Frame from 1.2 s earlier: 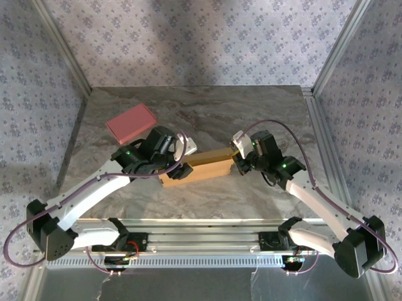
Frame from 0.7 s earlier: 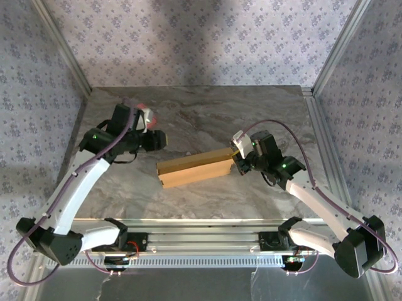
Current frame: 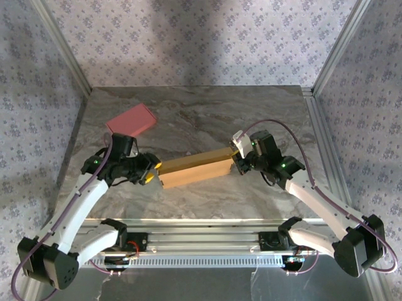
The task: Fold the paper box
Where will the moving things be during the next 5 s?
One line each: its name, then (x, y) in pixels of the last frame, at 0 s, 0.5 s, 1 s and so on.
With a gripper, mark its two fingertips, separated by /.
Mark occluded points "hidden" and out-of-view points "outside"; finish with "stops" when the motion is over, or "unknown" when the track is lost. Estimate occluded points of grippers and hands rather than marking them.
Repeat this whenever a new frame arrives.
robot's left gripper: (153, 175)/(159, 165) (157, 169)/(160, 164) (158, 168)/(159, 167) (158, 167)/(158, 167) (159, 166)/(159, 166) (159, 166)/(159, 166) (159, 167)/(159, 167) stops
robot's right gripper: (234, 156)/(234, 156) (234, 156)/(234, 156) (233, 156)/(234, 156) (232, 157)/(242, 153) (230, 150)/(238, 152) (232, 153)/(235, 154) (233, 156)/(236, 156) (236, 152)/(243, 154) (237, 144)/(237, 145) (231, 156)/(231, 156) (232, 157)/(232, 157)

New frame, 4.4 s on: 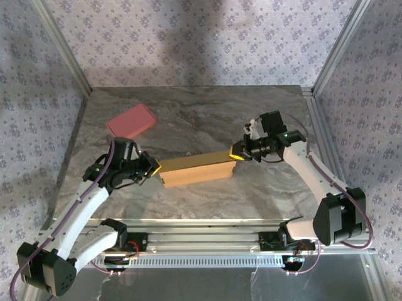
brown cardboard box: (197, 168) (197, 168) (197, 169) (197, 167) (198, 168) (197, 173) (195, 176) stops
robot's left gripper: (159, 168)/(159, 168) (159, 168)/(160, 168) (157, 171)/(160, 168) (159, 168)/(159, 168) (162, 160)/(162, 160) (157, 199)/(160, 197) (142, 175)/(156, 160) (99, 166)/(117, 148) (97, 172)/(119, 162) (101, 159)/(122, 152) (108, 149)/(129, 144)
robot's right gripper: (230, 154)/(230, 154) (232, 157)/(232, 157) (232, 157)/(232, 157) (232, 156)/(232, 156) (233, 152)/(233, 152) (239, 183)/(239, 184) (248, 150)/(265, 159) (281, 140)/(304, 150) (265, 153)/(288, 154) (267, 143)/(288, 143) (268, 143)/(289, 143)

